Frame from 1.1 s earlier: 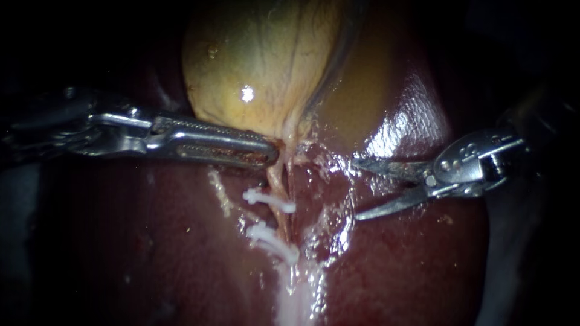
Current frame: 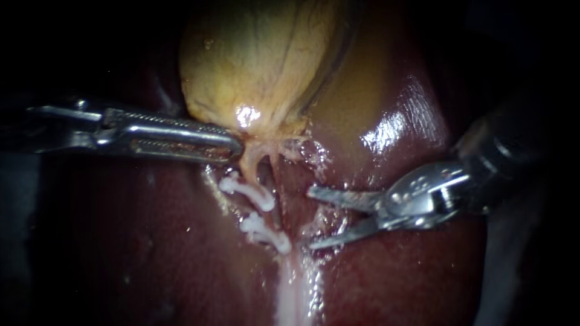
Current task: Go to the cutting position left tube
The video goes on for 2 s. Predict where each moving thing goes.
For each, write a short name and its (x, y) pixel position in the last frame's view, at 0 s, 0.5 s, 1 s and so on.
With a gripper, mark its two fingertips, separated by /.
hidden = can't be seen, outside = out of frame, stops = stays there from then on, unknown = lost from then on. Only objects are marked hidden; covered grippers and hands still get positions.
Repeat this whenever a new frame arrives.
right gripper: (308, 192)/(309, 246) (257, 208)/(257, 263) (254, 201)/(243, 249) (243, 197)/(220, 240) (235, 202)/(208, 246)

